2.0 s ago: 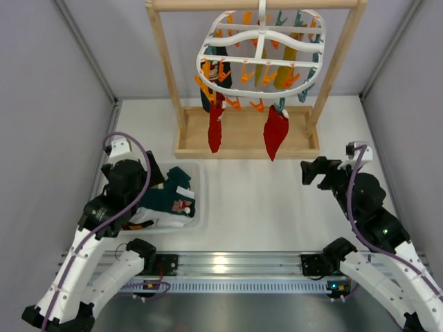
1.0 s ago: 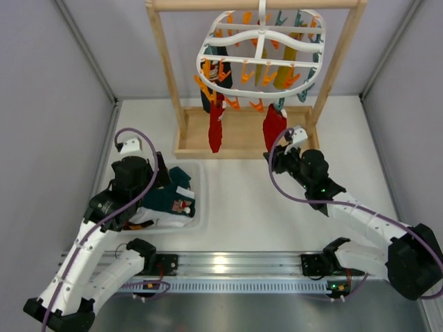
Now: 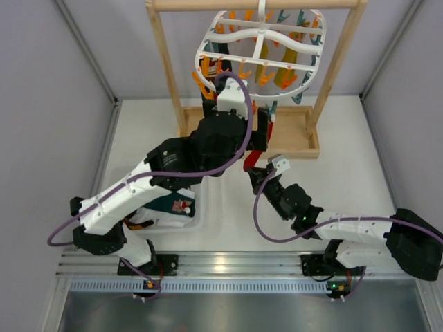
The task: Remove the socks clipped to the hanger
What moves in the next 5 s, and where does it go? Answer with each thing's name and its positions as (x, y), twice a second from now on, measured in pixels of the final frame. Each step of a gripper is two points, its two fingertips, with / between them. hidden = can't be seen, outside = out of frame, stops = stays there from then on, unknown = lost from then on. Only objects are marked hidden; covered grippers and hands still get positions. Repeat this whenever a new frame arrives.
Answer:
red Christmas sock: (261, 144) hidden hidden hidden (252, 147) (236, 163) (198, 195) (161, 189) stops
dark navy Christmas sock: (210, 85) (212, 80) (213, 78) (214, 77) (213, 77) (215, 79) (218, 81) (216, 84) stops
dark navy Christmas sock: (221, 66) (224, 65) (226, 64) (228, 64) (226, 64) (228, 65) (233, 66) (229, 66) stops
mustard yellow sock: (262, 60) (267, 57) (268, 56) (273, 55) (269, 55) (271, 57) (274, 59) (268, 58) stops
mustard yellow sock: (288, 61) (294, 61) (296, 61) (300, 61) (298, 61) (298, 62) (302, 67) (296, 63) stops
robot's left gripper: (231, 119)/(264, 125) (245, 104)/(278, 111) (247, 100)/(273, 107) (256, 102)/(260, 103) (258, 102)/(263, 104) (241, 103)/(260, 108) (151, 110)/(188, 108) (108, 129)/(144, 121) (183, 142)/(212, 145) (199, 137)/(222, 142) (216, 135)/(216, 135)
robot's right gripper: (247, 166)/(247, 166) (237, 160)/(237, 160) (226, 164)/(227, 164) (225, 165)/(226, 165) (231, 170)/(232, 170) (223, 174)/(224, 173) (187, 177)/(188, 176) (154, 196)/(164, 178) (222, 171)/(242, 158) (263, 175)/(285, 163) (263, 178)/(284, 166)

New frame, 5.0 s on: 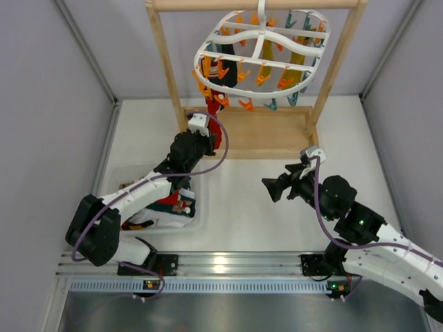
red Christmas sock: (161, 192) (153, 190) stops
red Christmas sock: (215, 120) (231, 113) (264, 123) (279, 128) (281, 129) (284, 129) (283, 128) (279, 128) stops
dark navy Christmas sock: (215, 84) (213, 87) (214, 100) (220, 116) (227, 117) (234, 119) (232, 117) (224, 113) (223, 112) (219, 109) (222, 113)
dark navy Christmas sock: (227, 66) (224, 68) (214, 79) (200, 91) (203, 97) (207, 102) (208, 99) (208, 90) (206, 86) (210, 87) (206, 89)
white oval clip hanger: (262, 54) (262, 54) (268, 53) (264, 52) (264, 52) (265, 52) (267, 52) (270, 52) (266, 51) (272, 52) (270, 53)
mustard yellow sock: (267, 58) (266, 58) (244, 54) (215, 56) (212, 63) (208, 69) (213, 67) (223, 59) (221, 55) (226, 57) (227, 57)
mustard yellow sock: (296, 63) (293, 62) (272, 54) (239, 49) (233, 49) (227, 50) (236, 52) (248, 50) (251, 52) (251, 52) (254, 53)
robot's left gripper: (217, 135)/(217, 135) (250, 137)/(250, 137) (275, 144)/(275, 144) (277, 148)/(277, 148) stops
robot's right gripper: (264, 177)/(286, 165) (289, 144)/(315, 137) (272, 122)/(299, 111) (253, 116)/(278, 105) (274, 107)/(297, 97) (276, 110)/(298, 100) (284, 112)/(307, 102) (272, 110)/(291, 100) (264, 108)/(282, 99) (263, 107)/(283, 97) (258, 121)/(276, 109)

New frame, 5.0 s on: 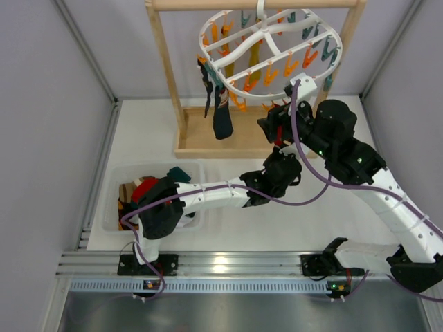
red Christmas sock: (278, 128) (278, 128) (280, 128) (280, 129) (277, 146) (229, 168) (180, 180) (174, 188) (181, 195) stops
dark navy Christmas sock: (222, 113) (221, 111) (221, 110) (226, 114) (221, 112) (236, 120) (247, 121) (244, 118) (245, 125) (232, 116) (231, 117)
dark navy Christmas sock: (206, 89) (210, 88) (203, 84) (210, 94) (206, 90) (211, 103) (212, 106) (207, 102) (218, 112) (206, 95) (211, 94)
mustard yellow sock: (228, 57) (221, 57) (219, 55) (223, 58) (218, 62) (210, 72) (200, 80) (205, 76) (206, 83) (215, 70) (220, 68)
mustard yellow sock: (255, 53) (248, 52) (247, 49) (248, 53) (246, 53) (234, 54) (217, 56) (223, 55) (224, 55) (242, 53) (245, 53)
robot's left gripper: (277, 149)/(277, 149) (278, 150)/(278, 150) (279, 151)/(279, 151) (279, 152)/(279, 152) (266, 162)/(266, 162) (206, 155)/(206, 155) (165, 175)/(165, 175) (160, 193)/(182, 185) (185, 171)/(208, 168) (219, 147)/(243, 153) (212, 127)/(233, 132)
robot's right gripper: (258, 120)/(276, 108) (256, 112)/(276, 101) (263, 107)/(279, 100) (267, 103)/(275, 100) (271, 98)/(279, 95) (294, 101)/(302, 99) (312, 93)/(319, 91) (307, 94)/(314, 93) (300, 101)/(325, 96) (307, 107)/(337, 103) (303, 111)/(332, 106)

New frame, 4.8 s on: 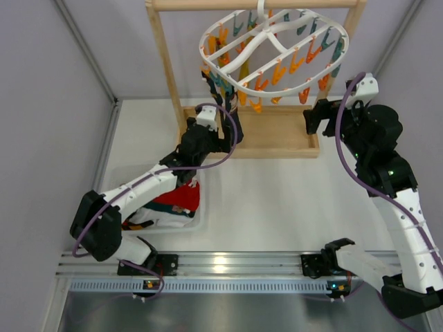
dark navy Christmas sock: (232, 117) (230, 116) (236, 114) (255, 116) (268, 120) (260, 121) hidden hidden hidden hidden hidden
dark navy Christmas sock: (213, 95) (209, 94) (210, 93) (213, 104) (213, 100) (214, 104) (213, 105) (214, 107) (216, 111) (217, 111) (220, 110)
mustard yellow sock: (220, 68) (219, 68) (222, 72) (214, 70) (213, 69) (213, 66) (212, 68) (210, 71) (208, 74) (208, 80) (211, 79)
mustard yellow sock: (245, 53) (245, 53) (247, 53) (237, 55) (234, 56) (235, 50) (235, 51) (233, 53) (227, 56) (225, 56) (230, 56)
robot's left gripper: (208, 131)/(231, 136) (227, 127)/(231, 128) (241, 135)/(241, 135) (267, 135)/(267, 135) (281, 141)/(281, 141) (262, 144)/(262, 144) (244, 142)/(244, 142) (246, 144)/(246, 144) (252, 147)/(252, 147) (256, 147)/(256, 147) (256, 148)/(256, 148)
robot's right gripper: (306, 110)/(334, 106) (300, 113)/(328, 106) (293, 115)/(315, 107) (276, 110)/(297, 100) (256, 113)/(279, 101) (241, 113)/(264, 100) (224, 108)/(246, 99) (226, 101)/(248, 96) (230, 96)/(252, 92) (241, 89)/(255, 87) (245, 90)/(253, 89)

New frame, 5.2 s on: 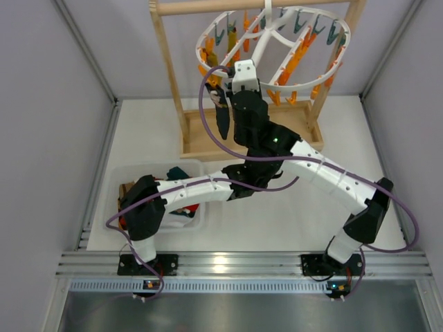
dark navy Christmas sock: hidden hidden hidden (157, 188) (154, 202) (155, 204) stops
dark navy Christmas sock: (221, 111) (216, 110) (222, 111) (235, 123) (250, 127) (248, 126) (246, 125) (242, 128) (239, 128) (239, 122) (239, 120)
mustard yellow sock: (212, 76) (205, 85) (211, 80) (199, 102) (212, 109) (203, 104) (212, 106) (207, 104) (207, 103) (206, 100) (205, 93)
mustard yellow sock: (233, 57) (222, 58) (230, 61) (203, 75) (200, 79) (198, 76) (204, 78) (206, 77) (209, 76) (209, 75) (215, 71)
robot's left gripper: (256, 149)/(256, 149) (258, 150)/(258, 150) (205, 156)/(205, 156) (161, 173)/(161, 173) (150, 199)/(169, 187) (143, 184)/(164, 171) (167, 167)/(189, 160) (220, 147)/(238, 155) (230, 126)/(247, 139) (242, 127)/(243, 128) (235, 129)/(235, 129)
robot's right gripper: (245, 91)/(253, 90) (246, 89)/(253, 88) (250, 91)/(257, 89) (276, 91)/(283, 89) (288, 90)/(295, 88) (287, 90)/(294, 88) (286, 91)/(292, 89) (281, 96)/(287, 93) (278, 98)/(284, 96) (276, 100)/(283, 96) (271, 120)/(295, 108)

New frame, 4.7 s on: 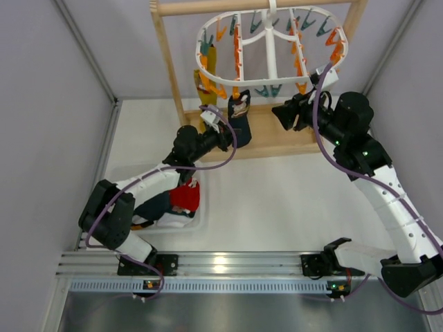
dark navy Christmas sock: (239, 120) (239, 121) (256, 116) (281, 120) (293, 121) hidden hidden hidden hidden (257, 139) (254, 140)
white oval clip hanger: (272, 46) (271, 47) (273, 46) (271, 47) (265, 49) (265, 49) (267, 49) (269, 48) (265, 49) (264, 49) (269, 48)
mustard yellow sock: (206, 99) (204, 90) (210, 94) (211, 111) (229, 125) (229, 127) (226, 124) (220, 121) (224, 123) (226, 123) (217, 118)
mustard yellow sock: (210, 74) (218, 69) (218, 73) (203, 83) (203, 102) (204, 104) (204, 99) (201, 93) (201, 97) (202, 99) (201, 87)
robot's left gripper: (240, 129)/(240, 129) (240, 131)/(240, 131) (270, 135)/(270, 135) (290, 137)/(290, 137) (293, 142)/(293, 142) (294, 142)/(294, 142) (297, 143)/(297, 143) (299, 144)/(299, 144) (277, 153)/(277, 153) (255, 142)/(255, 142) (253, 147)/(253, 147)
robot's right gripper: (273, 108)/(285, 102) (275, 122)/(299, 111) (274, 116)/(296, 105) (271, 99)/(295, 90) (266, 104)/(295, 95) (283, 106)/(307, 102) (284, 98)/(304, 98) (276, 96)/(294, 96) (268, 101)/(288, 95) (261, 111)/(276, 101) (265, 116)/(278, 105)

